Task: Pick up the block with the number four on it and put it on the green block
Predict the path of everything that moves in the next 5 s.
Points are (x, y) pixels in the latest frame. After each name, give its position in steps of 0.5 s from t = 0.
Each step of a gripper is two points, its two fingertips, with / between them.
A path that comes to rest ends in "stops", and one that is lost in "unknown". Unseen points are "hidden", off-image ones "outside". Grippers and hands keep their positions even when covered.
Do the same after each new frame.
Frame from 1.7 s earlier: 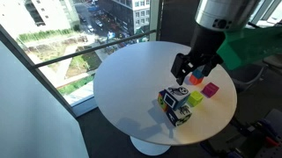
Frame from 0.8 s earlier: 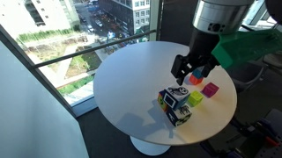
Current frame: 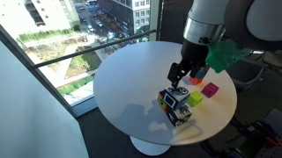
blue soft block with panda picture: (176, 97) (176, 97) (176, 97) (176, 97) (176, 97) (176, 97) (176, 97) (176, 97) (176, 97) (177, 93) (181, 82)
gripper: (192, 77)/(175, 86) (191, 80)/(177, 90) (189, 83)/(176, 93) (187, 82)/(174, 92) (187, 83)/(174, 93) (187, 84)/(174, 94) (186, 86)/(172, 96) (185, 86)/(171, 96) (184, 88)/(173, 95) (181, 88)/(177, 90) (184, 76)/(181, 78)

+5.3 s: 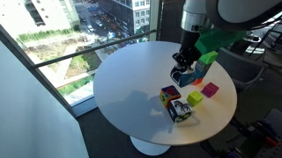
blue soft block with panda picture: (183, 76) (191, 63) (196, 52) (200, 48) (201, 48) (201, 48) (202, 45) (202, 43) (203, 41) (206, 40) (208, 40)
gripper: (187, 70)/(184, 71) (196, 56)/(194, 56) (200, 46)/(198, 46) (205, 42)/(202, 43) (206, 43)/(203, 43) (206, 43)/(203, 43) (206, 42)/(203, 42) (207, 38)/(204, 38) (207, 36)/(204, 36) (210, 35)/(207, 35) (212, 35)/(210, 35)

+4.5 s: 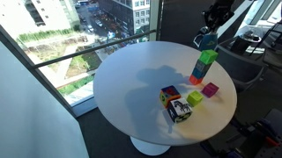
blue soft block with panda picture: (206, 40) (208, 40) (210, 40) (212, 40) (214, 41) (215, 43) (215, 45) stops
gripper: (210, 35)/(207, 35) (213, 35)/(210, 35) (214, 35)/(212, 35) (216, 36)/(214, 36) (218, 35)/(216, 36) (219, 39)/(217, 39) (219, 41)/(217, 41) (222, 40)/(213, 40) (227, 37)/(210, 38) (229, 33)/(211, 34) (232, 26)/(213, 26)

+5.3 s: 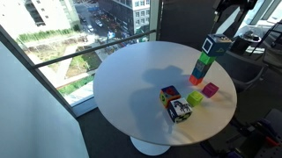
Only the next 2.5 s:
gripper: (236, 22)/(217, 22) (252, 14)/(230, 17) (272, 4)/(249, 8) outside outside outside

